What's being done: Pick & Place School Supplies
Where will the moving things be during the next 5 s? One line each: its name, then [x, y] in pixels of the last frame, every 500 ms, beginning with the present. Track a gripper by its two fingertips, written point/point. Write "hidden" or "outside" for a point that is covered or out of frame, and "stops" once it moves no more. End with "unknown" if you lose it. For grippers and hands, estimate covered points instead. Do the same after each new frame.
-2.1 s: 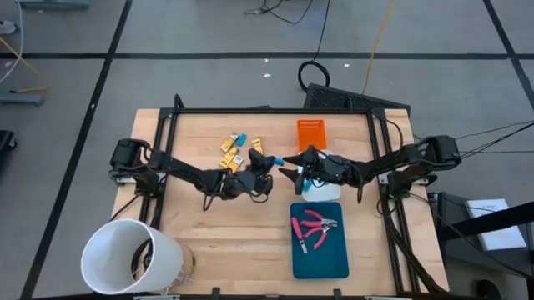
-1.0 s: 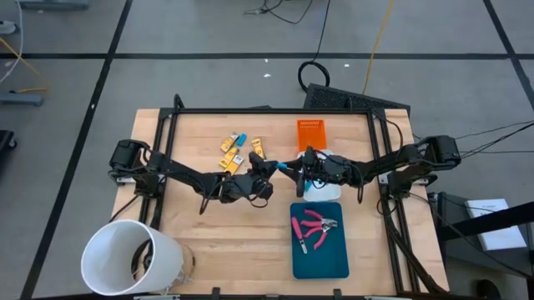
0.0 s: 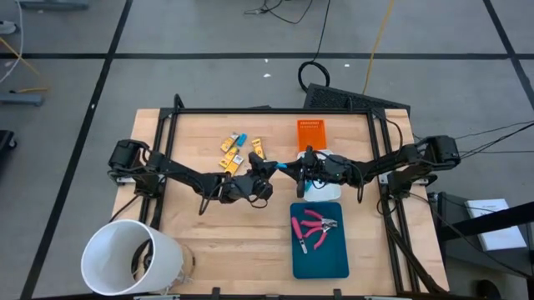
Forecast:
blue eraser: [279, 165] [279, 165] [284, 164] [297, 166] [309, 171] [317, 174] [320, 175] stops
robot's left gripper: [277, 163]/[277, 167] [278, 164]/[279, 171] [272, 158]/[277, 173] [273, 168]/[270, 186] [257, 146]/[259, 161] [254, 146]/[256, 160] [255, 149]/[257, 163] [255, 149]/[257, 163] [240, 140]/[249, 149] [236, 140]/[246, 147] [236, 137]/[246, 143]
robot's right gripper: [280, 168]/[280, 166] [280, 168]/[280, 166] [283, 167]/[283, 165] [299, 166]/[299, 165] [311, 175]/[311, 174] [319, 176]/[319, 174] [320, 178]/[320, 176] [318, 178]/[320, 173] [312, 175]/[315, 168] stops

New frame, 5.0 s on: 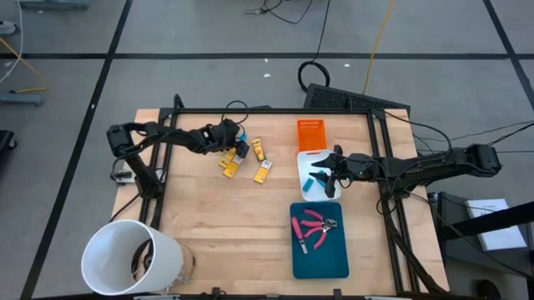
yellow pencil lead pack: hidden hidden hidden hidden hidden [268, 164] [272, 166] [275, 168] [275, 169] [289, 155] [307, 138]
robot's left gripper: [236, 137]/[246, 143] [222, 135]/[232, 142] [220, 138]/[231, 145] [224, 140]/[227, 142] [249, 146]/[250, 150] [267, 162]/[268, 167] [276, 166]/[276, 170] [275, 164]/[275, 168] [275, 161]/[276, 169] [274, 162]/[279, 179] [269, 152]/[276, 168]
robot's right gripper: [310, 173]/[312, 165] [310, 173]/[312, 165] [310, 173]/[312, 165] [309, 172]/[311, 165] [306, 167]/[308, 160] [294, 168]/[297, 158] [280, 174]/[282, 164] [281, 171]/[282, 167] [281, 170]/[282, 167] [285, 158]/[286, 157] [317, 137]/[318, 136]

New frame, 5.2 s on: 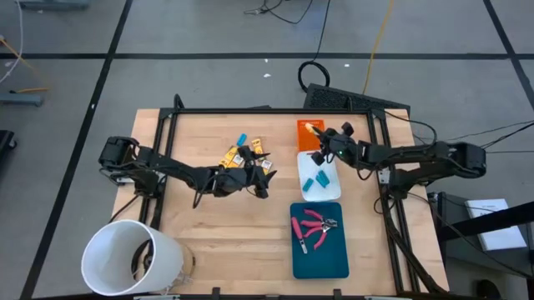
yellow pencil lead pack: [315, 131] [318, 130] [311, 142] stops
blue eraser: [241, 140] [241, 140] [241, 140] hidden hidden hidden hidden hidden [259, 150] [266, 156] [272, 162]
robot's left gripper: [271, 153]/[277, 169] [271, 153]/[278, 170] [271, 153]/[277, 170] [255, 142]/[263, 156] [238, 136]/[249, 144] [234, 138]/[246, 146] [235, 144]/[243, 149] [239, 144]/[242, 146] [262, 151]/[263, 156] [271, 157]/[272, 161] [272, 159]/[273, 163]
robot's right gripper: [318, 136]/[320, 135] [317, 133]/[320, 130] [307, 137]/[314, 131] [301, 141]/[306, 134] [300, 143]/[305, 136] [300, 143]/[305, 136] [300, 143]/[305, 137] [299, 143]/[304, 137] [293, 157]/[296, 151] [281, 167]/[284, 159] [276, 166]/[278, 158]

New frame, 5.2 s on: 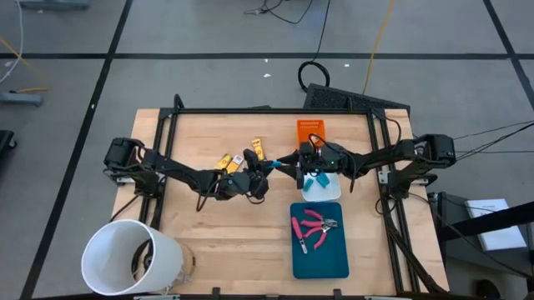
blue eraser: [275, 164] [275, 164] [275, 165] [285, 167] [304, 171] [315, 174] [316, 177] stops
robot's left gripper: [274, 161]/[274, 166] [274, 161]/[274, 165] [275, 164]/[276, 171] [269, 156]/[275, 171] [263, 150]/[268, 164] [258, 146]/[263, 158] [257, 148]/[262, 160] [221, 161]/[230, 169] [213, 166]/[222, 174] [213, 170]/[221, 178] [212, 172]/[220, 179]
robot's right gripper: [276, 166]/[277, 160] [276, 165]/[277, 163] [277, 164]/[277, 163] [286, 170]/[286, 169] [310, 177]/[310, 175] [317, 173]/[317, 171] [315, 174]/[317, 169] [313, 175]/[317, 167] stops

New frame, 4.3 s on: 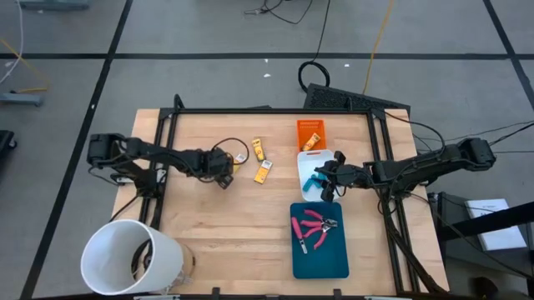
yellow pencil lead pack: hidden hidden hidden hidden [244, 157] [258, 161] [267, 163] [268, 163] [268, 164] [269, 161] [283, 152]
robot's left gripper: [213, 167]/[221, 175] [212, 171]/[220, 178] [213, 172]/[217, 176] [219, 160]/[222, 164] [247, 155]/[248, 161] [258, 159]/[258, 164] [261, 159]/[261, 164] [262, 160]/[263, 166] [262, 164]/[262, 170] [262, 172]/[266, 187] [244, 155]/[248, 168]
robot's right gripper: [312, 178]/[315, 171] [312, 178]/[314, 171] [312, 178]/[314, 171] [310, 177]/[312, 170] [294, 171]/[297, 164] [281, 170]/[284, 161] [270, 166]/[273, 158] [270, 166]/[272, 161] [271, 166]/[271, 165] [272, 163]/[272, 161] [287, 151]/[287, 150]

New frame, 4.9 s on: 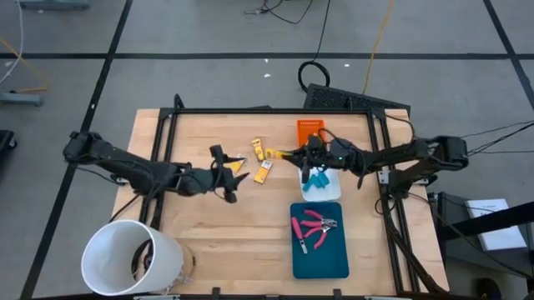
yellow pencil lead pack: [279, 154] [298, 144] [318, 133] [304, 140] stops
yellow pencil lead pack: [236, 165] [236, 165] [236, 165] [236, 165] [236, 165] [238, 165] [240, 164] [240, 164] [248, 159] [256, 161] [265, 164]
robot's left gripper: [247, 159]/[251, 173] [238, 145]/[244, 157] [243, 145]/[248, 156] [243, 145]/[248, 156] [233, 153]/[240, 162] [230, 167]/[238, 174] [231, 168]/[238, 176] [232, 170]/[237, 176] [238, 162]/[242, 169] [255, 154]/[258, 163] [266, 161]/[267, 169]
robot's right gripper: [282, 155]/[282, 154] [313, 135]/[314, 134] [319, 136]/[321, 135] [317, 135]/[322, 131] [310, 140]/[315, 135] [308, 141]/[313, 135] [308, 142]/[313, 135] [308, 142]/[312, 136] [307, 144]/[311, 137] [288, 164]/[289, 157] [277, 170]/[277, 163]

